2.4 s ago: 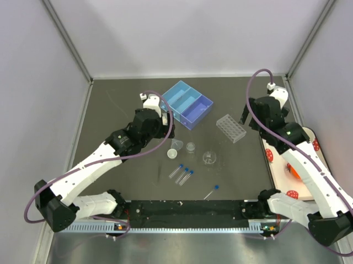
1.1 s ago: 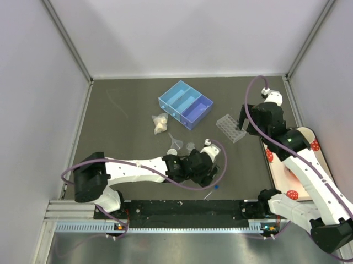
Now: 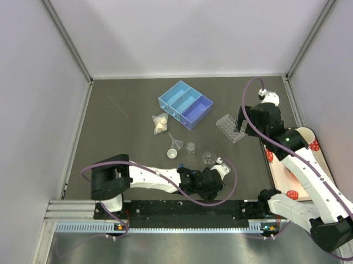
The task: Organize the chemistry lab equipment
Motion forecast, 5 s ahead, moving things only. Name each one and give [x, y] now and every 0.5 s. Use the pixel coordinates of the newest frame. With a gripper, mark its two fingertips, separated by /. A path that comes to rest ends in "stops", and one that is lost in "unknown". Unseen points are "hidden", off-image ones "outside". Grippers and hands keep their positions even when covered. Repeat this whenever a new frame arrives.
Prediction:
blue-capped test tube: hidden hidden hidden hidden [209, 166] [216, 161] [217, 157] [217, 154] [216, 150] [216, 146] hidden
robot's left gripper: [206, 188]/[214, 197] [208, 190]/[213, 196] [209, 192]/[209, 192] [208, 189]/[208, 189] [208, 170]/[208, 170] [217, 161]/[217, 161] [217, 158]/[217, 158] [216, 155]/[216, 155] [216, 154]/[216, 154] [218, 140]/[220, 152] [186, 118]/[202, 127]
robot's right gripper: [237, 122]/[259, 125] [237, 122]/[258, 126] [236, 124]/[258, 127] [235, 126]/[256, 128] [226, 136]/[242, 133] [217, 145]/[226, 139] [217, 145]/[222, 141] [218, 148]/[222, 144] [219, 146]/[220, 145] [218, 141]/[218, 141] [226, 117]/[227, 117]

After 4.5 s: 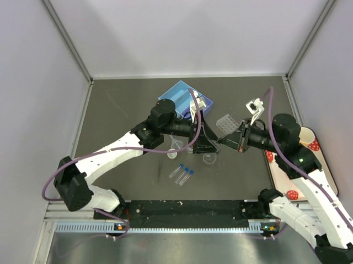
blue-capped test tube: [216, 145] hidden hidden [231, 109] [231, 109] hidden hidden hidden hidden hidden hidden
robot's left gripper: [217, 138]/[220, 150] [182, 119]/[200, 127] [163, 136]/[181, 142] [163, 143]/[180, 149] [163, 143]/[180, 149] [163, 143]/[179, 149] [163, 144]/[179, 150] [163, 144]/[179, 150] [163, 144]/[180, 150] [163, 145]/[179, 151] [164, 160]/[178, 166]
robot's right gripper: [218, 139]/[218, 139] [228, 115]/[228, 115] [234, 106]/[235, 106] [235, 102]/[236, 102] [235, 102]/[235, 102] [234, 104]/[234, 104] [234, 107]/[234, 107] [233, 110]/[233, 110] [229, 111]/[236, 111] [229, 108]/[239, 109] [225, 107]/[238, 106]

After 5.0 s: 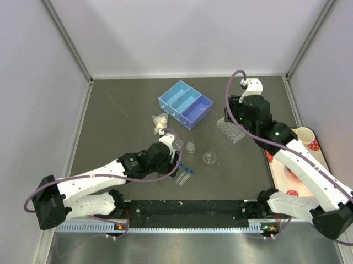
blue-capped test tube: [176, 171] [176, 171] [178, 174] hidden hidden hidden [192, 170] [201, 168] [208, 164] stops
robot's left gripper: [164, 163]/[178, 168] [164, 168]/[173, 171] [166, 170]/[173, 174] [175, 170]/[179, 172] [178, 172]/[179, 173] [176, 177]/[177, 178] [180, 177]/[181, 178] [194, 174]/[195, 175] [201, 171]/[202, 172] stops
robot's right gripper: [226, 109]/[238, 108] [228, 119]/[240, 117] [227, 122]/[239, 120] [226, 124]/[238, 123] [226, 126]/[237, 124] [222, 128]/[233, 126] [210, 142]/[218, 138] [209, 153]/[213, 147] [213, 159]/[215, 152] [213, 160]/[215, 155] [213, 157]/[214, 156]

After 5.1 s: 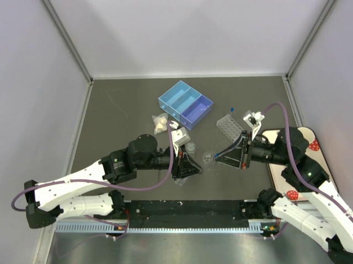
blue-capped test tube: [209, 162] [214, 151] hidden hidden hidden hidden hidden hidden hidden hidden hidden
robot's left gripper: [201, 168]/[202, 170] [193, 156]/[204, 172] [175, 153]/[190, 166] [169, 158]/[184, 170] [169, 159]/[184, 171] [169, 158]/[184, 171] [169, 159]/[184, 171] stops
robot's right gripper: [213, 157]/[214, 156] [213, 146]/[214, 145] [235, 123]/[236, 123] [243, 118]/[245, 118] [236, 116]/[237, 116] [235, 114]/[236, 114] [236, 113]/[237, 113] [235, 114]/[236, 114] [234, 115]/[235, 115] [231, 115]/[238, 116] [232, 111]/[242, 113]

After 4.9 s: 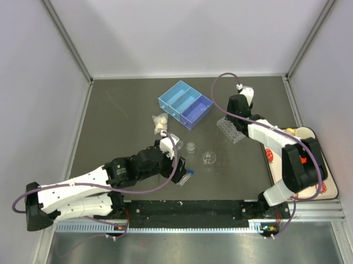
blue-capped test tube: [183, 177] [183, 177] [183, 177] [183, 177] hidden hidden hidden hidden [193, 166] [201, 167] [205, 166]
robot's left gripper: [171, 158]/[186, 170] [170, 166]/[185, 175] [169, 168]/[183, 175] [169, 169]/[183, 176] [170, 171]/[183, 178] [176, 175]/[182, 179] [179, 179]/[180, 179] [178, 170]/[179, 171] [191, 169]/[191, 170] [199, 169]/[200, 170] [204, 169]/[204, 170]
robot's right gripper: [231, 114]/[241, 115] [226, 114]/[238, 114] [233, 117]/[245, 118] [233, 121]/[244, 122] [232, 124]/[244, 124] [232, 127]/[244, 128] [232, 127]/[243, 128] [225, 131]/[235, 130] [212, 147]/[219, 141] [211, 158]/[213, 149] [211, 161]/[211, 153]

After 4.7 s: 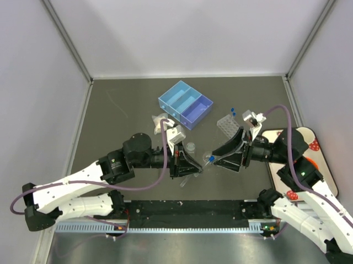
blue-capped test tube: [204, 166] [206, 166] [205, 165] [206, 157] hidden hidden hidden hidden hidden hidden hidden
robot's left gripper: [202, 168]/[202, 169] [204, 167]/[205, 168] [205, 167]/[205, 168] [197, 157]/[205, 172] [172, 155]/[188, 166] [169, 158]/[185, 169] stops
robot's right gripper: [211, 160]/[212, 152] [209, 162]/[209, 155] [208, 158]/[208, 158] [208, 151]/[209, 150] [236, 122]/[237, 122] [248, 116]/[249, 116] [243, 116]/[243, 116] [241, 114]/[241, 114] [240, 115]/[240, 115] [239, 115]/[240, 115] [237, 117]/[239, 118]

